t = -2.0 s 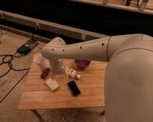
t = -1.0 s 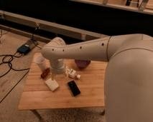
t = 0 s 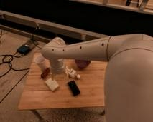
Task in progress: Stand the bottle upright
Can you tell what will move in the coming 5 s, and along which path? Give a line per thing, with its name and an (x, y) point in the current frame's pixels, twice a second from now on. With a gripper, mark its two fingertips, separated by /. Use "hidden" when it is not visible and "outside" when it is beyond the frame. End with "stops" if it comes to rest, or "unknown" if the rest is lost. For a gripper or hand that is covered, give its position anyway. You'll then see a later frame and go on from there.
robot's right gripper: (53, 81)/(68, 79) (53, 81)/(68, 79) (53, 81)/(68, 79) (57, 81)/(71, 77) (60, 79)/(73, 75) (60, 77)/(72, 71) (61, 75)/(71, 69) (62, 74)/(71, 68) (63, 74)/(72, 68) (63, 76)/(72, 69) (64, 76)/(72, 69)

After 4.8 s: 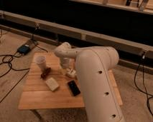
clear plastic bottle with white cap: (71, 73) (71, 73) (70, 70) (69, 68) (70, 66) (72, 66) (78, 68) (82, 73) (84, 76) (87, 79) (89, 81)
robot's right gripper: (63, 76)/(71, 69) (65, 76)/(71, 70) (67, 71)/(68, 71) (67, 67)/(68, 66) (69, 65)/(70, 65) (72, 66)/(73, 66) (78, 69)/(78, 69) (83, 73)/(84, 73) (84, 76)/(85, 77) (88, 78)/(89, 79) (89, 80)/(90, 80)

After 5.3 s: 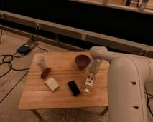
robot's right gripper: (90, 81)/(91, 82) (88, 81)/(95, 84) (86, 78)/(99, 84) (85, 78)/(99, 84) (84, 78)/(99, 83) (81, 79)/(95, 83) (80, 82)/(96, 86) (82, 83)/(97, 87) (83, 85)/(98, 88) (87, 85)/(94, 87) (90, 84)/(91, 85)

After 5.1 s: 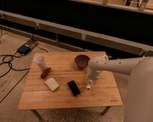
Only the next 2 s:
clear plastic bottle with white cap: (91, 80) (90, 76) (89, 74) stops
robot's right gripper: (90, 84)/(91, 84) (89, 79)/(90, 79) (88, 77)/(89, 77) stops

